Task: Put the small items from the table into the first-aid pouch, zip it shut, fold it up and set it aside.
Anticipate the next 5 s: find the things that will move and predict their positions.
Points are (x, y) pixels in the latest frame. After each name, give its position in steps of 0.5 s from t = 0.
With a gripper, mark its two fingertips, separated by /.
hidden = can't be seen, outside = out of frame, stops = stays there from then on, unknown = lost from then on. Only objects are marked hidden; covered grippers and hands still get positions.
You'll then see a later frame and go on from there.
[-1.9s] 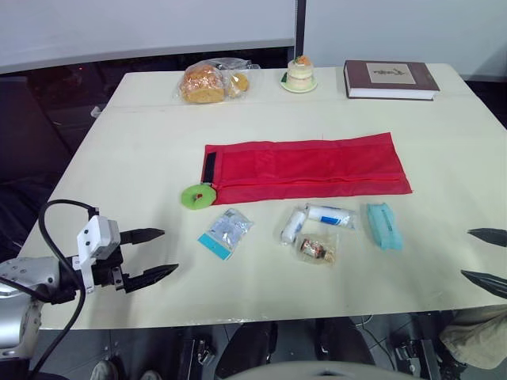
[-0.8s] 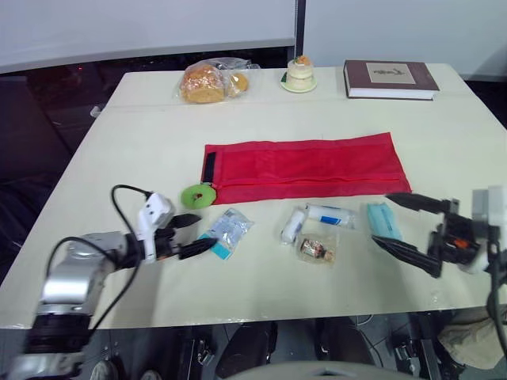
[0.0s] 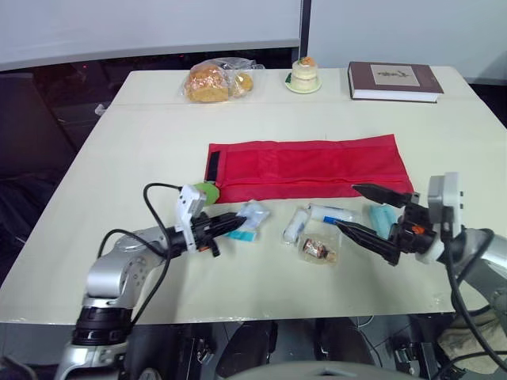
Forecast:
red first-aid pouch: (307, 169) (307, 169) (307, 169) (307, 169) (303, 169) (301, 169) (301, 169) (304, 167) (311, 164) (318, 162) (325, 160)
clear packet with blue header: (247, 221) (285, 167) (293, 165) (289, 165) (304, 171) (315, 174) (317, 174) (307, 178) (297, 179) (289, 180) (280, 181)
light blue packet: (383, 226) (383, 226) (383, 226) (383, 226) (381, 225) (379, 225) (379, 225) (379, 225) (377, 223) (374, 221) (371, 219)
left gripper: (240, 215)/(247, 218) (278, 164)/(284, 165) (284, 163)/(291, 165) (284, 162)/(290, 164) (236, 160)/(250, 177) (209, 160)/(228, 187) (215, 162)/(232, 186) (237, 171)/(242, 178) (250, 171)/(252, 174) (260, 168)/(262, 171) (270, 165)/(272, 169)
right gripper: (352, 186)/(334, 221) (306, 166)/(286, 169) (293, 161)/(288, 164) (295, 161)/(291, 163) (308, 167)/(304, 169) (317, 171)/(313, 173) (320, 170)/(315, 172) (309, 174)/(305, 176) (300, 175)/(295, 177) (292, 175)/(287, 177) (283, 176)/(279, 177)

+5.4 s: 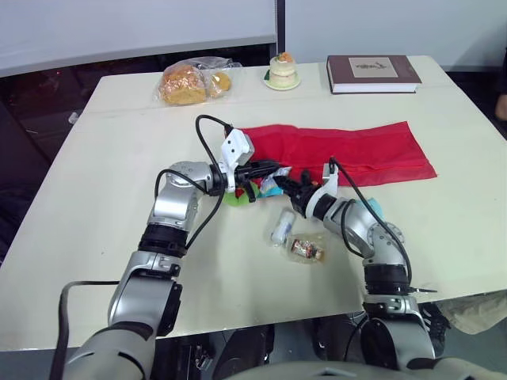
red first-aid pouch: (331, 158) (333, 156) (336, 158) (338, 161) (336, 162) (334, 163) (332, 163) (328, 163) (328, 167) (327, 167) (321, 163)
clear packet with blue header: (273, 181) (279, 174) (279, 179) (277, 184) (276, 186) (275, 189) (276, 192) (273, 188) (272, 188) (268, 185) (261, 171)
left gripper: (278, 163)/(280, 166) (283, 168)/(285, 171) (279, 166)/(281, 169) (276, 165)/(278, 168) (277, 168)/(280, 171) (278, 171)/(281, 174) (280, 177)/(282, 180) (279, 182)/(282, 185) (277, 181)/(280, 184) stops
right gripper: (276, 176)/(273, 177) (287, 169)/(282, 172) (285, 172)/(280, 175) (283, 178)/(278, 180) (282, 183)/(278, 186) (281, 188)/(277, 191) (282, 192)/(278, 195) (281, 184)/(277, 187) (283, 191)/(279, 194) (275, 190)/(271, 194) (269, 179)/(265, 182)

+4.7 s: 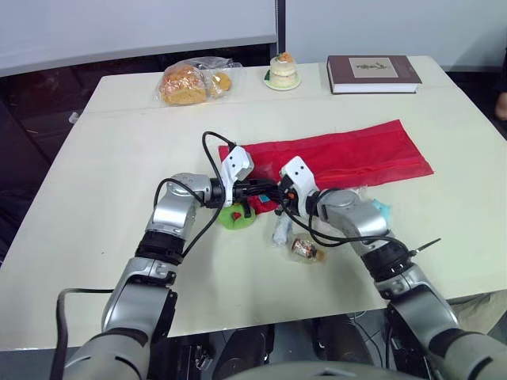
red first-aid pouch: (326, 167) (318, 161) (318, 167) (301, 168) (292, 168) (295, 168) (295, 168) (299, 168) (300, 168) (303, 168) (306, 167)
clear packet with blue header: (266, 183) (258, 163) (259, 174) (237, 173) (225, 165) (228, 165) (228, 165) (231, 165) (233, 165) (235, 165) (239, 164)
small brown item in clear wrapper: (307, 249) (307, 246) (307, 248) (309, 248) (313, 248) (316, 248) stops
light blue packet: (374, 220) (374, 220) (374, 221) (374, 223) (378, 224) (381, 225) stops
left gripper: (276, 183)/(278, 186) (274, 178)/(276, 181) (267, 182)/(270, 185) (242, 175)/(244, 178) (236, 172)/(240, 179) (272, 161)/(282, 186) (279, 161)/(287, 177) (285, 167)/(289, 173) (288, 171)/(290, 174) (291, 171)/(293, 173) (295, 168)/(298, 171)
right gripper: (269, 188)/(265, 191) (269, 173)/(265, 176) (286, 181)/(282, 185) (328, 168)/(321, 179) (385, 182)/(360, 211) (388, 185)/(362, 215) (389, 182)/(362, 213) (392, 181)/(367, 213) (446, 185)/(424, 223) (461, 181)/(446, 222) (384, 176)/(381, 211)

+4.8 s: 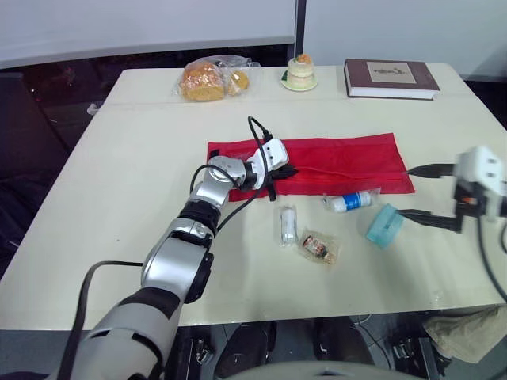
red first-aid pouch: (307, 167) (305, 166) (309, 165) (314, 168) (318, 172) (319, 174) (321, 175) (320, 176) (317, 174) (308, 169) (295, 166)
clear packet with blue header: (239, 165) (238, 164) (242, 165) (246, 169) hidden hidden (253, 176) (253, 176) (250, 175) (242, 171) (228, 166)
bandage roll with blue label: (349, 201) (349, 201) (331, 189) (338, 186) (330, 180) (326, 181) (322, 180) (317, 173) (308, 163) (301, 161) (285, 158)
left gripper: (296, 168)/(299, 171) (294, 168)/(296, 171) (300, 167)/(303, 170) (307, 169)/(309, 172) (313, 173)/(315, 176) (315, 176)/(317, 179) (316, 179)/(318, 182) (316, 179)/(318, 182) (312, 177)/(315, 180) (302, 170)/(305, 173) (284, 168)/(287, 171)
right gripper: (406, 172)/(395, 211) (350, 182)/(359, 211) (336, 185)/(334, 196) (343, 186)/(341, 193) (333, 180)/(330, 187) (338, 184)/(334, 189) (340, 188)/(337, 192) (330, 190)/(327, 193) (322, 175)/(319, 178) (353, 170)/(352, 181) (413, 156)/(421, 202)

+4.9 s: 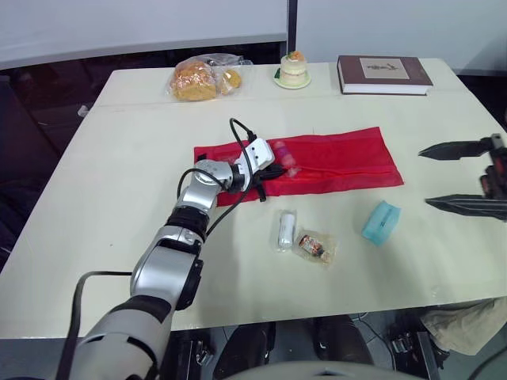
red first-aid pouch: (295, 165) (292, 166) (294, 167) (297, 168) (300, 169) (303, 171) (307, 172) (309, 173) (311, 174) stops
clear packet with blue header: (229, 166) (226, 166) (227, 167) (229, 168) (232, 169) (236, 170) (239, 171) (242, 173) (244, 174) stops
bandage roll with blue label: (285, 158) (282, 159) (283, 160) (286, 160) (289, 161) (293, 162) (296, 162) (297, 163) stops
small white gauze roll: (286, 230) (286, 230) (285, 231) (284, 231) (294, 219) (310, 200) (327, 180) (329, 183) (330, 186) (332, 189) (326, 182)
left gripper: (285, 167)/(288, 170) (280, 171)/(285, 175) (281, 174)/(286, 177) (285, 176)/(288, 180) (290, 177)/(292, 180) (295, 177)/(297, 180) (300, 177)/(303, 180) (302, 179)/(305, 182) (304, 181)/(307, 184) stops
right gripper: (418, 154)/(425, 200) (394, 165)/(406, 211) (347, 182)/(363, 222) (291, 201)/(311, 232) (283, 201)/(300, 225) (308, 188)/(315, 205) (332, 176)/(330, 185) (334, 180)/(332, 189) (337, 185)/(334, 193) (339, 190)/(336, 196) (335, 187)/(332, 192)

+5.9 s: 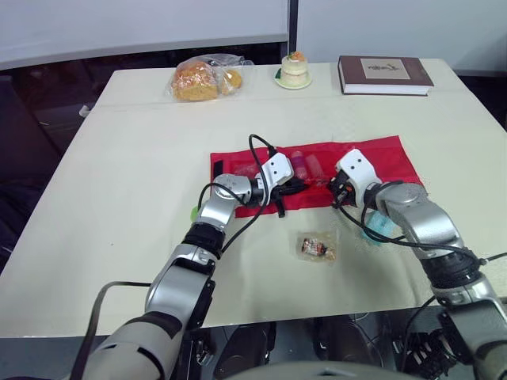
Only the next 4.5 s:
red first-aid pouch: (314, 177) (312, 176) (310, 176) (307, 175) (308, 175) (310, 176) (311, 176) (313, 177) (317, 181) (312, 188)
bandage roll with blue label: (299, 166) (296, 165) (294, 164) (291, 164) (291, 164) (293, 164) (295, 164) (296, 165) (302, 169) (301, 177)
small white gauze roll: (314, 169) (310, 165) (306, 163) (303, 162) (304, 162) (306, 162) (307, 163) (309, 163) (314, 167) (312, 169)
small brown item in clear wrapper: (317, 248) (317, 248) (317, 248) (317, 248) (318, 248) (319, 248) (326, 232) (337, 207) (329, 190) (327, 182)
left gripper: (307, 183)/(309, 186) (304, 182)/(306, 185) (300, 181)/(302, 184) (295, 179)/(298, 183) (296, 179)/(299, 183) (298, 180)/(301, 184) (300, 180)/(303, 184) (303, 180)/(305, 184) (312, 187)/(315, 190) (317, 192)/(319, 196)
right gripper: (329, 182)/(326, 185) (320, 182)/(317, 185) (351, 180)/(348, 193) (439, 175)/(439, 213) (409, 194)/(409, 236) (349, 220)/(349, 260) (332, 219)/(330, 248) (341, 203)/(337, 212) (331, 189)/(327, 195) (326, 186)/(322, 193)

